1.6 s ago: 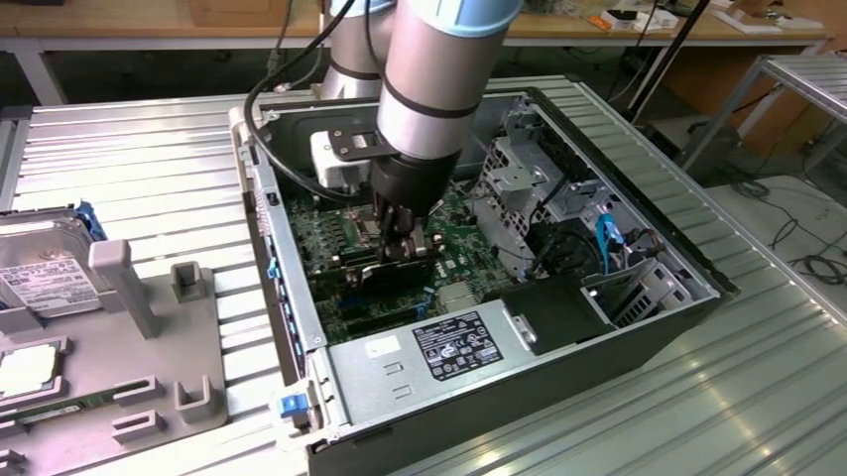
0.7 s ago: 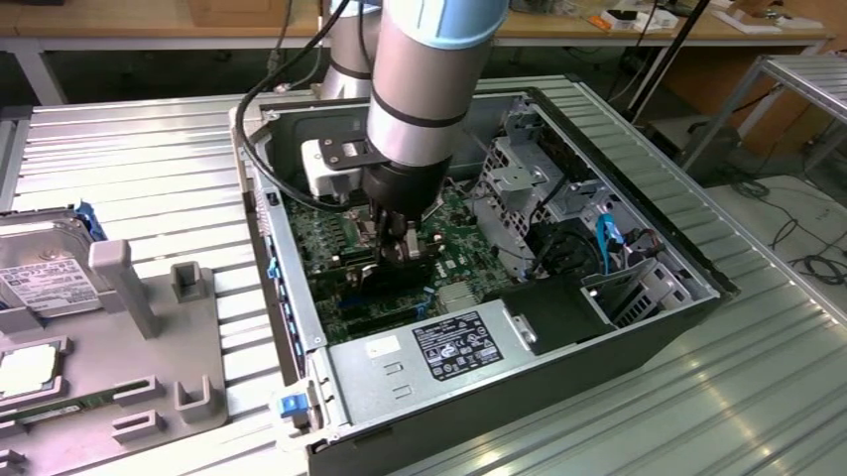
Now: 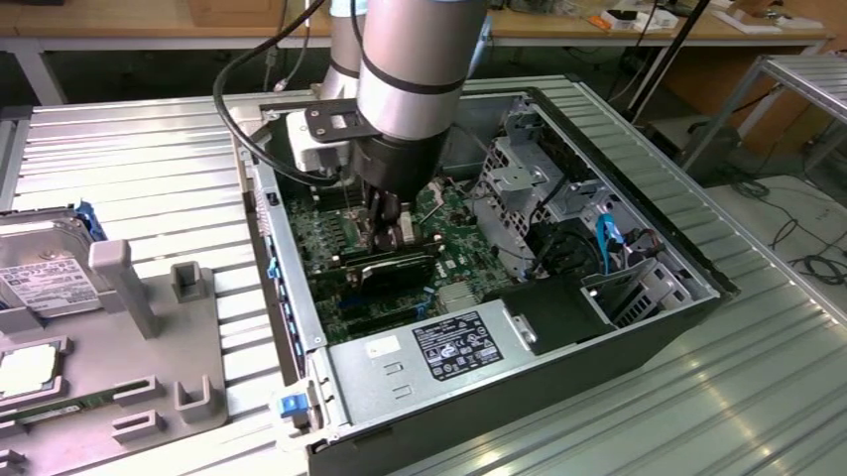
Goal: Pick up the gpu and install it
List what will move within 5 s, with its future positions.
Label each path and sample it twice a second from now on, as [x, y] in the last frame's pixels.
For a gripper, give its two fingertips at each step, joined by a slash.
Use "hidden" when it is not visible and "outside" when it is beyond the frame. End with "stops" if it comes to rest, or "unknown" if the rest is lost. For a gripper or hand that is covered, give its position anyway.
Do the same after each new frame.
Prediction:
gripper: [377, 245]/[377, 245] [369, 246]/[369, 246] [355, 246]/[355, 247] [344, 247]/[345, 247] [328, 249]/[328, 249] [320, 250]/[320, 250] [316, 247]/[316, 248] [315, 247]/[315, 248] [311, 248]/[311, 249] stops

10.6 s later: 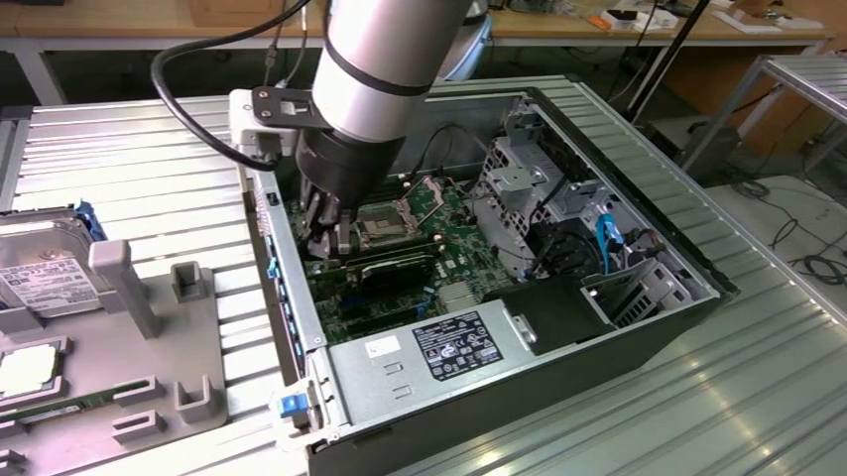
gripper: [310, 254]/[310, 255] [308, 256]/[308, 256] [306, 256]/[307, 257] [306, 255]/[306, 256] [306, 255]/[306, 255] [305, 255]/[305, 256] [305, 259]/[305, 260] [306, 261]/[306, 261] [305, 253]/[305, 254] [314, 248]/[314, 248] [343, 243]/[343, 243]

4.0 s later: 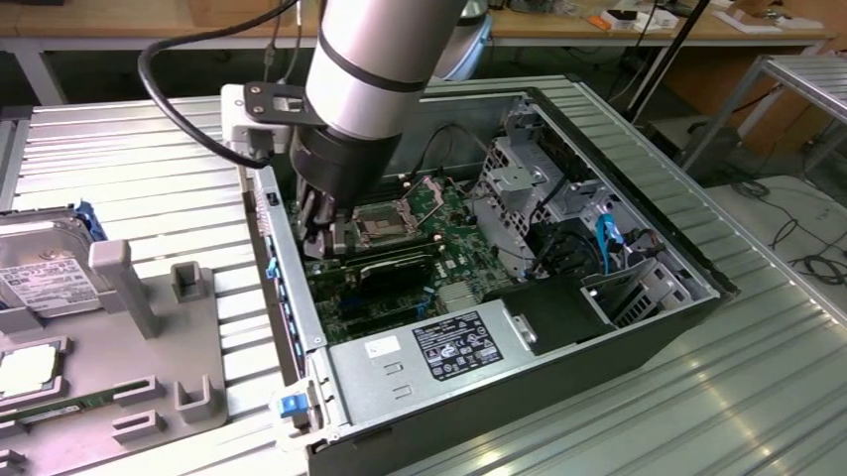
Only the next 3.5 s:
gripper: [305, 253]/[305, 254] [314, 248]/[314, 248] [343, 243]/[343, 243] [367, 241]/[367, 241] [385, 246]/[385, 247] [392, 254]/[393, 254] stops

